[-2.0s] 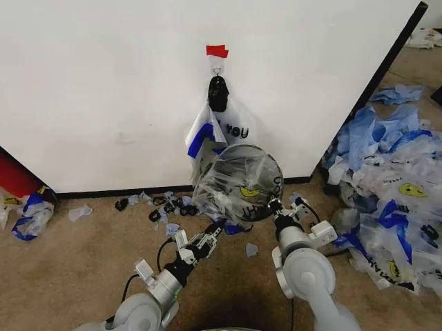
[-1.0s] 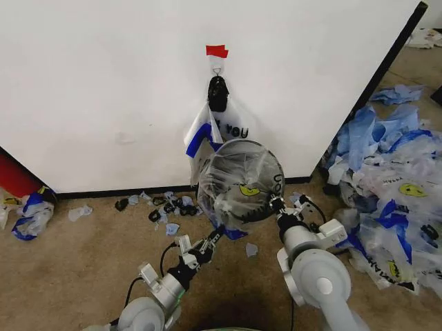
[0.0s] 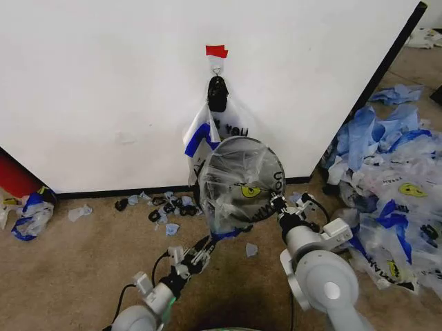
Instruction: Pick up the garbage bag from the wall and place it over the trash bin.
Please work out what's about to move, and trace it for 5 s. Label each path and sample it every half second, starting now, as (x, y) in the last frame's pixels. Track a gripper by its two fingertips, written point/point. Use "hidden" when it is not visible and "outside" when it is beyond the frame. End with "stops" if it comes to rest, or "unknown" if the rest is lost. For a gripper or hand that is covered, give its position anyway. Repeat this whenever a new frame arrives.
translucent smiley plastic bag with blue handles: (240, 184) (245, 191) (247, 203) (235, 207) (220, 208) (214, 208) (210, 210) (208, 214) (207, 218) (202, 222) (198, 226)
black round trash bin: (241, 180) (245, 188) (247, 202) (237, 204) (223, 204) (217, 205) (213, 207) (210, 209) (209, 213) (205, 217) (201, 221)
robot's left gripper: (208, 238)/(216, 239) (181, 229)/(200, 232) (206, 206)/(227, 210) (215, 212)/(223, 213) (219, 214)/(219, 214) (223, 209)/(223, 209) (224, 206)/(224, 206) (225, 200)/(225, 200) (229, 192)/(229, 192) (229, 192)/(229, 192) (223, 185)/(224, 185)
robot's right gripper: (273, 190)/(273, 190) (277, 192)/(276, 192) (282, 199)/(282, 199) (268, 193)/(268, 193) (253, 195)/(253, 195) (247, 197)/(247, 197) (243, 198)/(243, 198) (242, 200)/(241, 200) (241, 204)/(241, 204) (234, 210)/(234, 210) (233, 214)/(233, 214)

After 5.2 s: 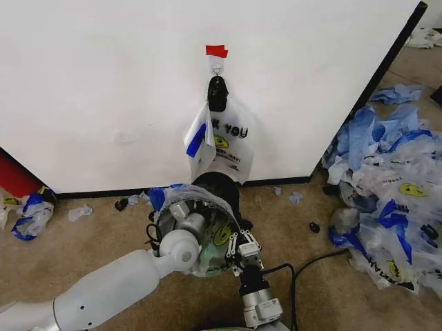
translucent smiley plastic bag with blue handles: (196, 228) (197, 232) (193, 232) (188, 233) (190, 234) (197, 234) (210, 230) (223, 226) (225, 237) (222, 237) (215, 241)
black round trash bin: (200, 223) (202, 224) (198, 224) (193, 225) (194, 227) (199, 227) (212, 224) (225, 221) (228, 232) (225, 231) (217, 235)
robot's left gripper: (221, 184)/(221, 184) (219, 203)/(219, 203) (219, 194)/(219, 194) (211, 193)/(211, 192) (212, 204)/(212, 204) (210, 210)/(211, 210) (206, 208)/(206, 208) (193, 174)/(194, 174) (174, 157)/(174, 157) (177, 186)/(177, 186) (182, 194)/(182, 194)
robot's right gripper: (232, 214)/(232, 214) (234, 211)/(234, 211) (229, 214)/(229, 214) (225, 216)/(225, 216) (226, 216)/(226, 216) (229, 214)/(229, 214) (243, 212)/(243, 212) (257, 219)/(257, 219) (259, 231)/(259, 231) (255, 229)/(255, 229) (248, 230)/(245, 228)

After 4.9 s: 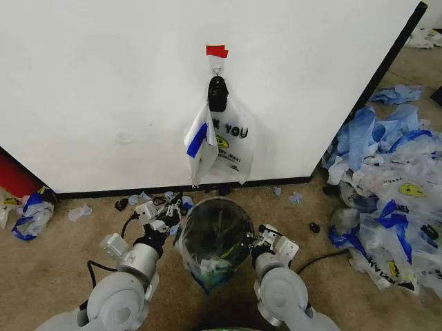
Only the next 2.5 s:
robot's left gripper: (181, 194)/(181, 194) (183, 195)/(183, 195) (179, 185)/(179, 184) (156, 157)/(166, 157) (143, 172)/(171, 169) (126, 178)/(157, 174)
robot's right gripper: (248, 230)/(246, 230) (259, 235)/(246, 227) (269, 218)/(247, 206) (383, 149)/(342, 145) (380, 204)/(338, 202) (369, 201)/(329, 201)

